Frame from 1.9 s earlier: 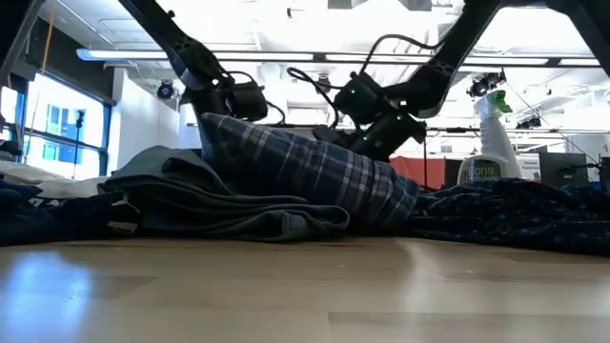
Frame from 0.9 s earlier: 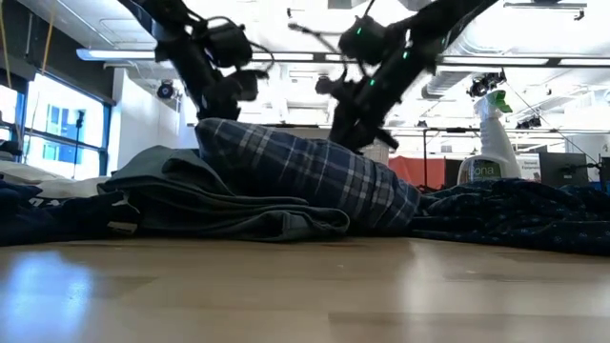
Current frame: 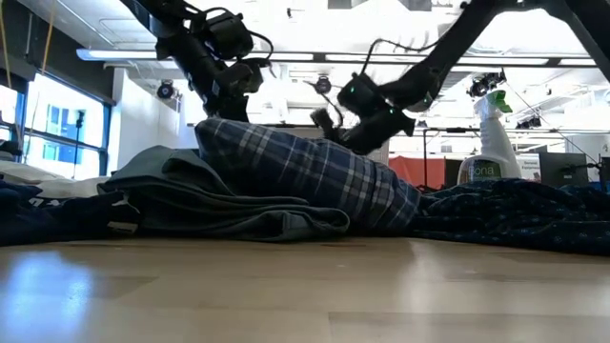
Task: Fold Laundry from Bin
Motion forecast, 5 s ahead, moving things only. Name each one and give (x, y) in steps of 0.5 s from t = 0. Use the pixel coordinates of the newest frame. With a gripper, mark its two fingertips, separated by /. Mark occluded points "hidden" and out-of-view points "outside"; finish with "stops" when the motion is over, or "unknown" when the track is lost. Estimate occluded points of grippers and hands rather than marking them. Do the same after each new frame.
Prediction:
robot's left gripper: (255, 146)/(255, 146) (264, 140)/(264, 140) (264, 163)/(264, 163) (248, 179)/(248, 179) (266, 172)/(266, 172) (237, 199)/(237, 199) (255, 174)/(255, 174) (257, 152)/(257, 152) (262, 159)/(262, 159) (263, 137)/(263, 137) (262, 134)/(262, 134)
robot's right gripper: (301, 172)/(309, 184) (314, 145)/(314, 146) (325, 168)/(333, 171) (324, 153)/(331, 158) (320, 209)/(320, 209) (343, 157)/(348, 160) (326, 200)/(331, 204) (338, 163)/(341, 165) (334, 163)/(348, 172) (317, 188)/(329, 195) (297, 153)/(297, 154)

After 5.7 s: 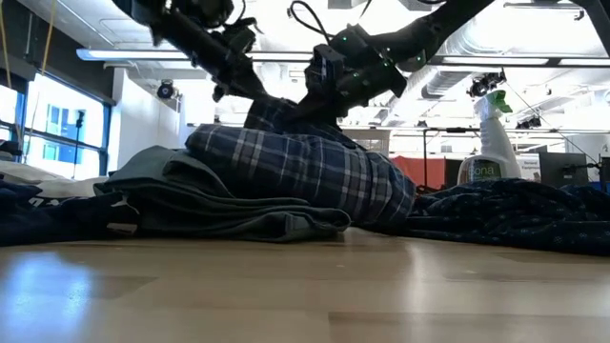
robot's left gripper: (271, 100)/(272, 99) (285, 125)/(285, 118) (265, 150)/(265, 150) (268, 159)/(268, 159) (277, 162)/(277, 162) (288, 144)/(288, 144) (292, 149)/(293, 149) (298, 174)/(302, 176) (300, 169)/(300, 169) (297, 173)/(297, 173) (293, 182)/(294, 183)
robot's right gripper: (285, 121)/(285, 121) (284, 122)/(284, 122) (310, 161)/(310, 161) (317, 149)/(317, 150) (335, 140)/(345, 150) (311, 150)/(316, 152) (312, 165)/(312, 165) (319, 153)/(319, 153) (330, 162)/(330, 162) (323, 157)/(330, 164) (319, 157)/(331, 173)

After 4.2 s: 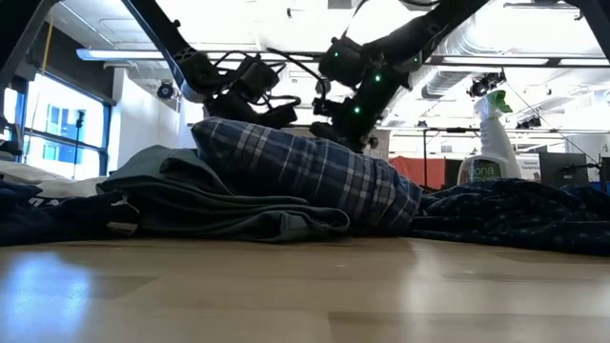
robot's left gripper: (299, 171)/(299, 171) (294, 180)/(295, 180) (293, 182)/(294, 183) (276, 147)/(279, 147) (288, 131)/(289, 126) (311, 137)/(309, 133) (311, 160)/(309, 158) (286, 175)/(286, 175) (275, 134)/(275, 134) (260, 194)/(260, 194) (269, 164)/(269, 164)
robot's right gripper: (322, 173)/(325, 172) (327, 152)/(337, 162) (315, 167)/(325, 188) (316, 160)/(316, 161) (337, 146)/(337, 146) (333, 143)/(333, 143) (343, 123)/(343, 123) (348, 123)/(348, 123) (350, 165)/(350, 165) (348, 189)/(349, 189) (310, 161)/(312, 165)

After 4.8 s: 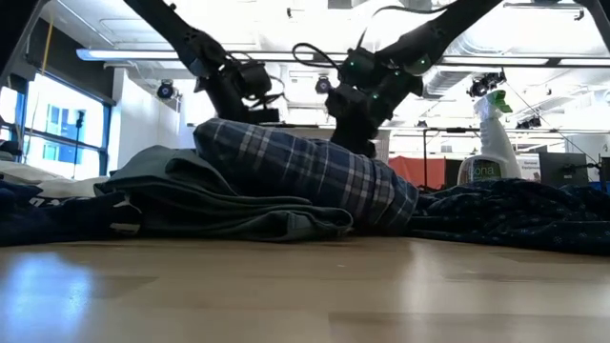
robot's left gripper: (265, 175)/(265, 175) (277, 143)/(277, 142) (284, 185)/(285, 184) (284, 158)/(284, 158) (249, 126)/(249, 126) (238, 105)/(238, 105) (248, 128)/(248, 128) (242, 130)/(242, 129) (234, 113)/(234, 113) (234, 113)/(234, 113) (245, 104)/(245, 104)
robot's right gripper: (325, 157)/(328, 163) (295, 182)/(297, 185) (314, 140)/(318, 150) (318, 137)/(320, 144) (286, 170)/(287, 169) (308, 134)/(308, 134) (345, 197)/(348, 197) (324, 137)/(329, 147) (286, 173)/(289, 171) (329, 186)/(334, 188) (344, 133)/(350, 137)

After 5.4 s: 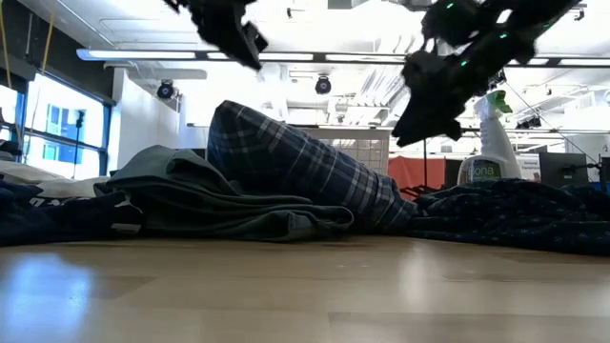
blue plaid shirt: (297, 174) (297, 174) (300, 178) (294, 150) (301, 127) (315, 119) (337, 95) (358, 71) (360, 116) (357, 129) (353, 121)
robot's left gripper: (260, 69)/(257, 67) (278, 101)/(250, 96) (283, 139)/(265, 159) (275, 71)/(275, 71) (291, 53)/(291, 53) (307, 44)/(307, 44) outside outside outside (251, 56)/(252, 49) (280, 114)/(274, 97)
robot's right gripper: (393, 137)/(397, 144) (400, 117)/(402, 124) (406, 120)/(407, 128) (402, 55)/(399, 67) (359, 36)/(348, 53) (325, 90)/(322, 89) (337, 20)/(337, 20) outside (355, 45)/(354, 45) (360, 83)/(359, 85) (359, 74)/(358, 75)

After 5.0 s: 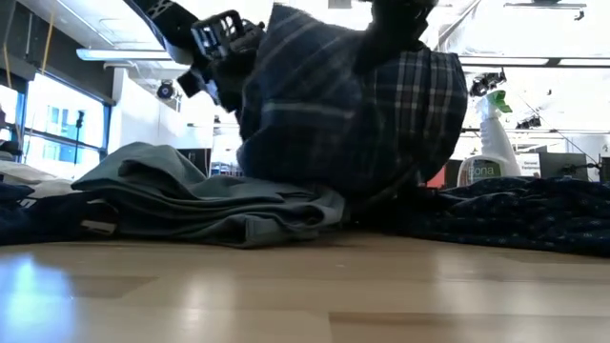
blue plaid shirt: (353, 121) (351, 119) (350, 118) (351, 117) (360, 124) (368, 136) (367, 169) (370, 175) stops
robot's left gripper: (280, 114)/(274, 97) (271, 83)/(271, 82) (296, 46)/(296, 46) (288, 48)/(288, 48) (330, 125)/(330, 125) (306, 146)/(306, 146) (308, 57)/(308, 57) (299, 164)/(299, 164) (293, 120)/(293, 120) (284, 170)/(284, 170) (267, 109)/(267, 109)
robot's right gripper: (359, 74)/(358, 75) (372, 30)/(371, 31) outside (347, 48)/(346, 49) (348, 32)/(348, 33) (364, 91)/(364, 92) (347, 160)/(348, 162) (389, 124)/(394, 137) (394, 170)/(396, 172) (383, 103)/(383, 106) (374, 104)/(356, 113)

